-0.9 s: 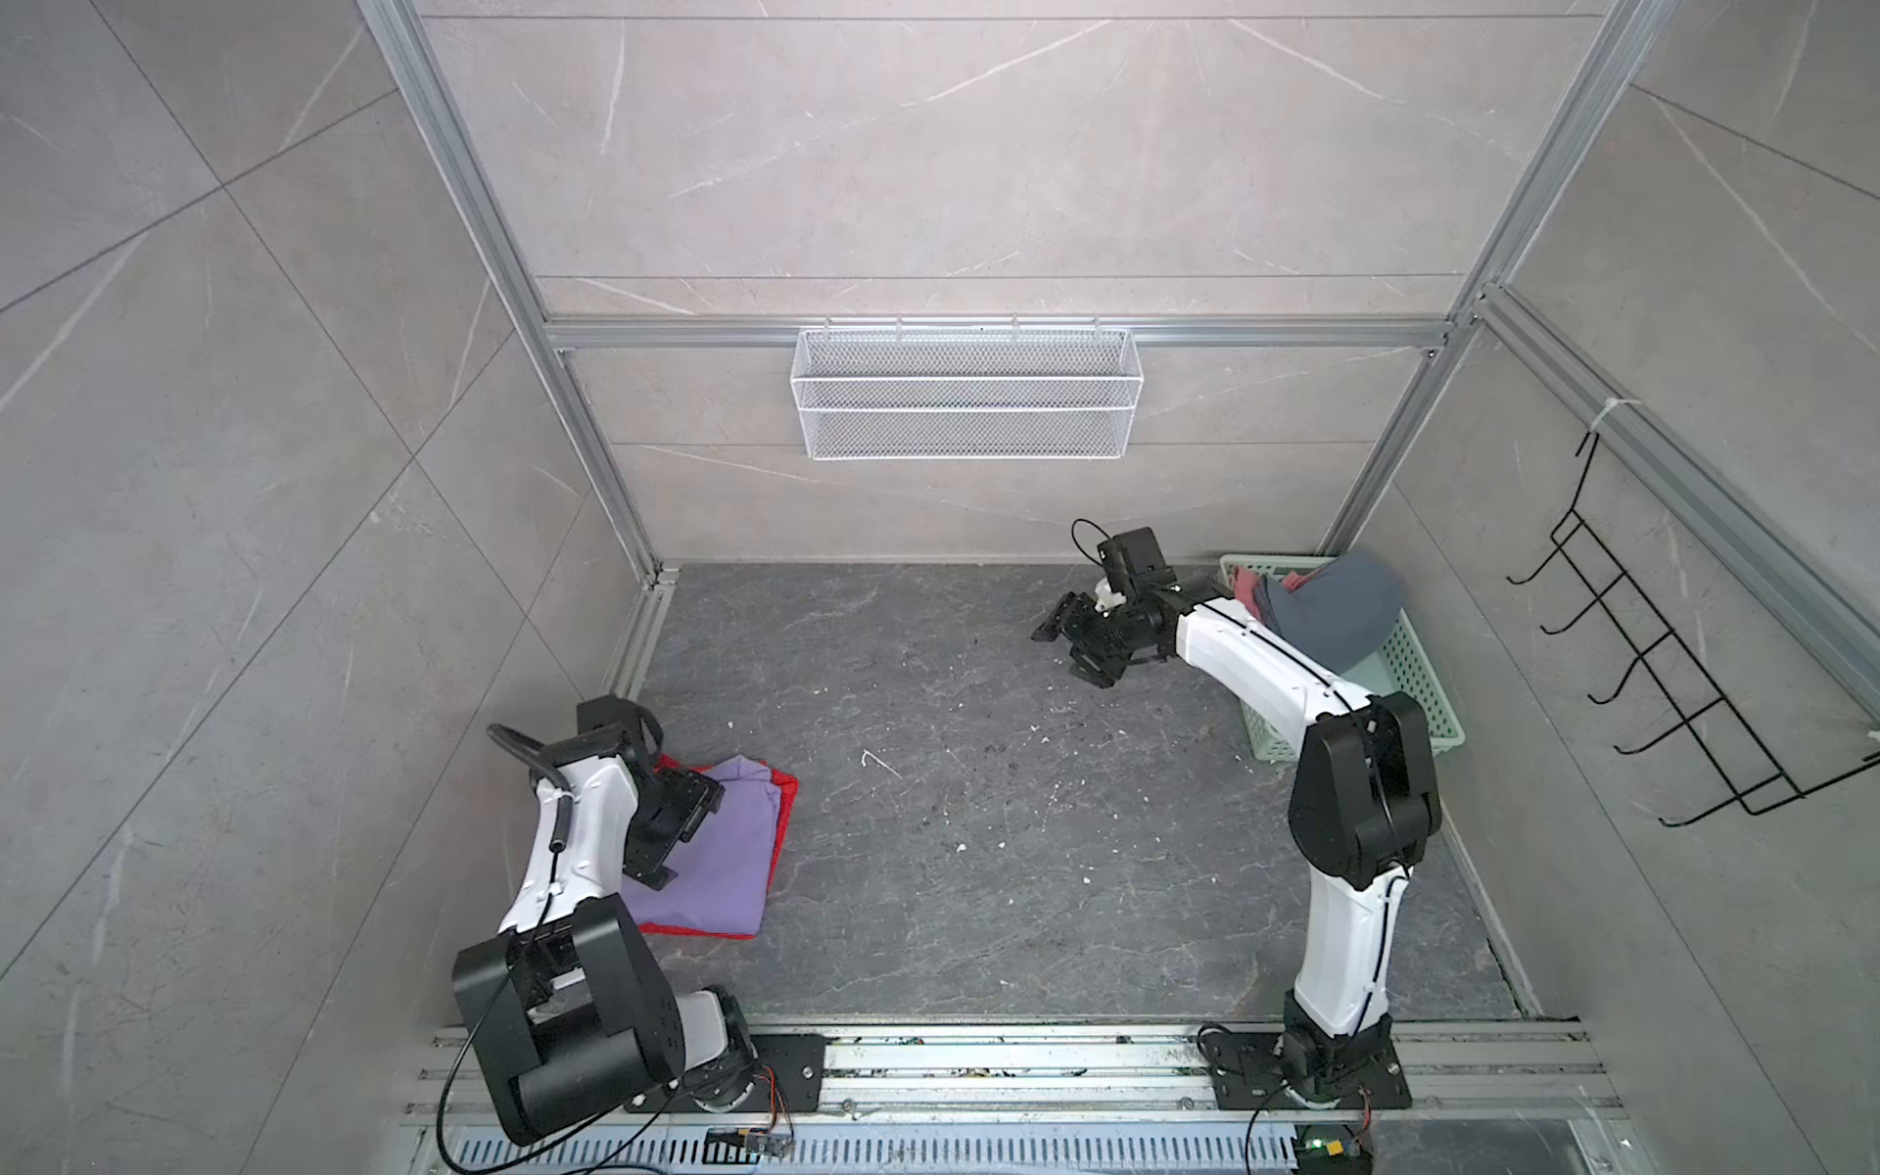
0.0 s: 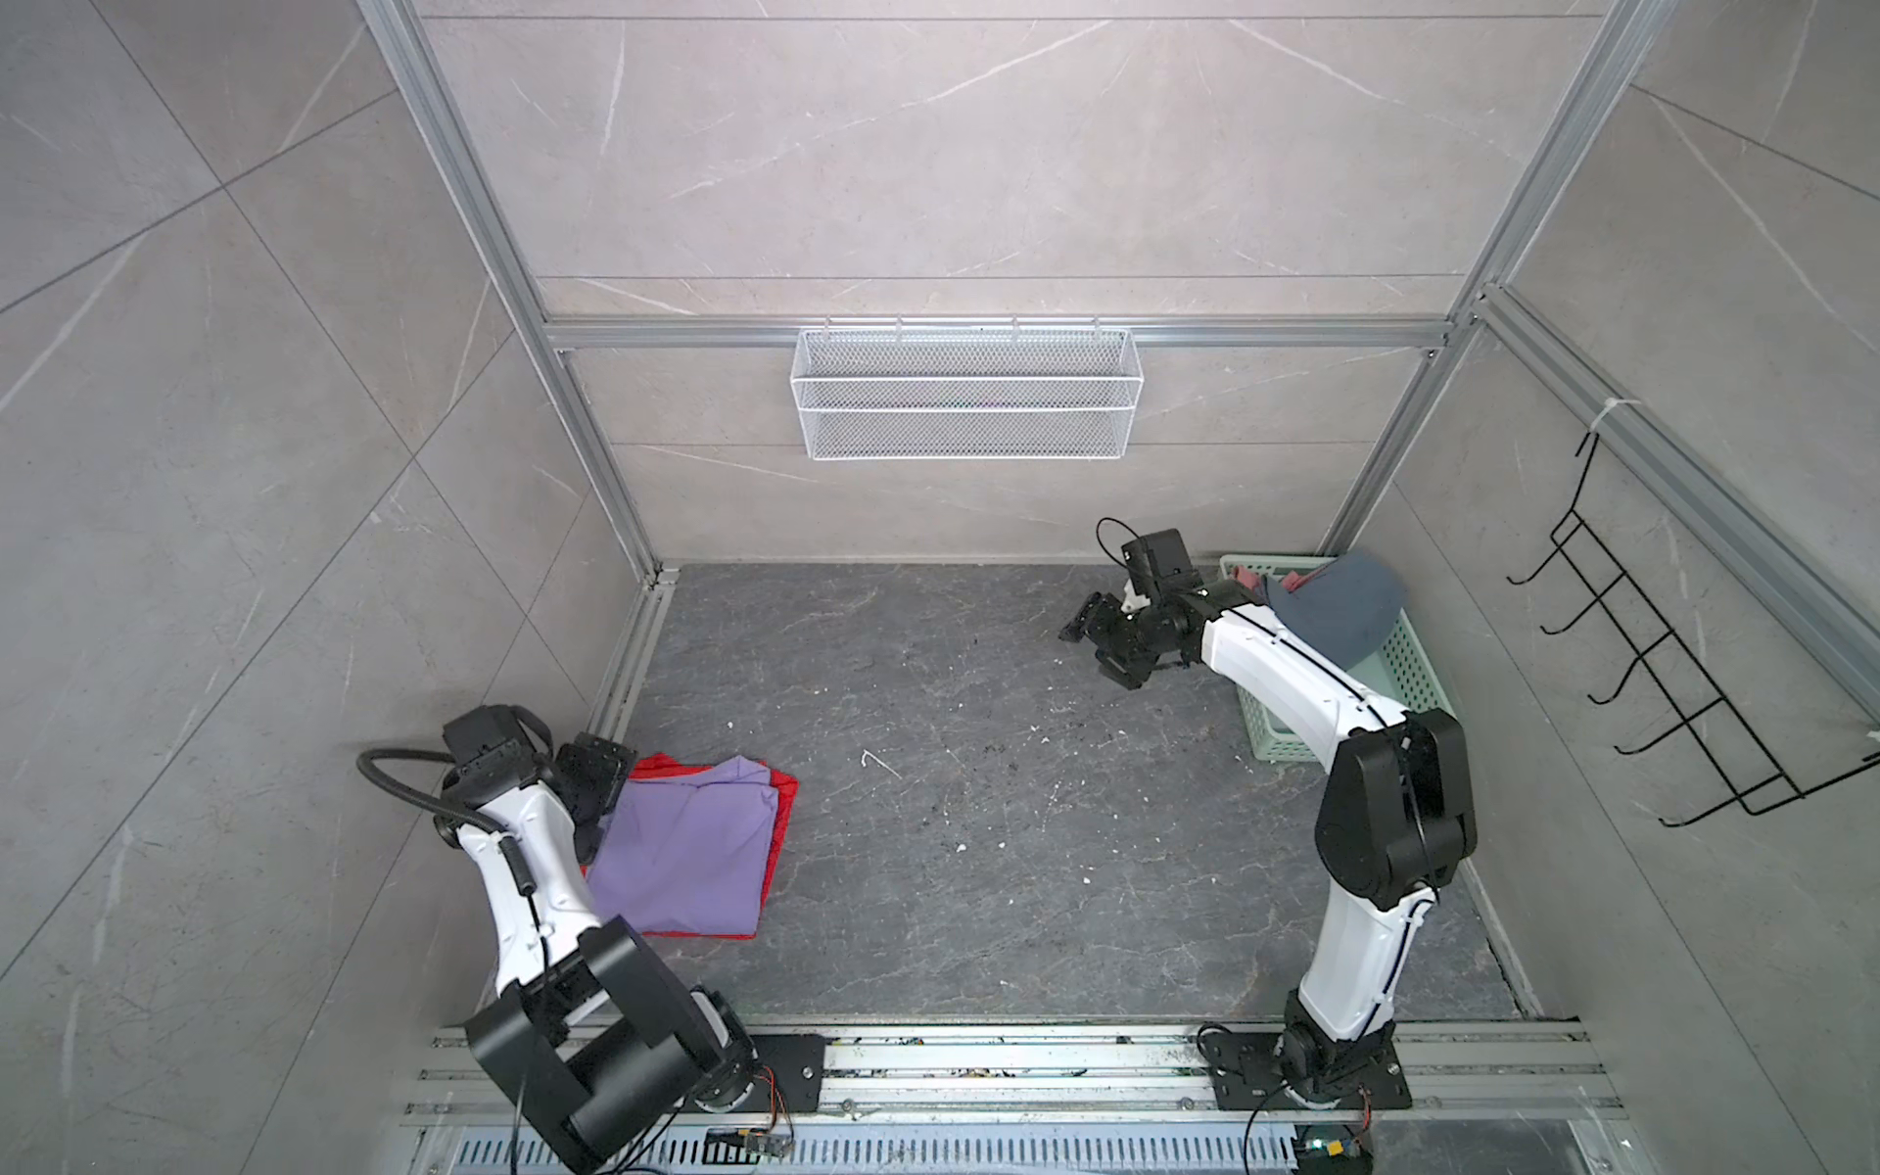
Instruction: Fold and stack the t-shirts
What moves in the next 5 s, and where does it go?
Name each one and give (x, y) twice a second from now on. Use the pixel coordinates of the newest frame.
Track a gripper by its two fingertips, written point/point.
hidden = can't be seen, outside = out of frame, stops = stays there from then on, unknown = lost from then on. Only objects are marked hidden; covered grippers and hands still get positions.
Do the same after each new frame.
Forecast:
robot's left gripper: (604, 825)/(630, 761) (702, 681)/(769, 642) (702, 695)/(779, 676) (685, 780)/(760, 762) (694, 755)/(765, 740) stops
robot's right gripper: (1062, 635)/(1099, 667) (1146, 584)/(1212, 615) (1283, 642)/(1373, 676) (1326, 708)/(1414, 756) (1315, 776)/(1396, 828) (1282, 755)/(1363, 795) (1233, 742)/(1311, 766) (1202, 716)/(1276, 725) (1191, 717)/(1262, 723) stops

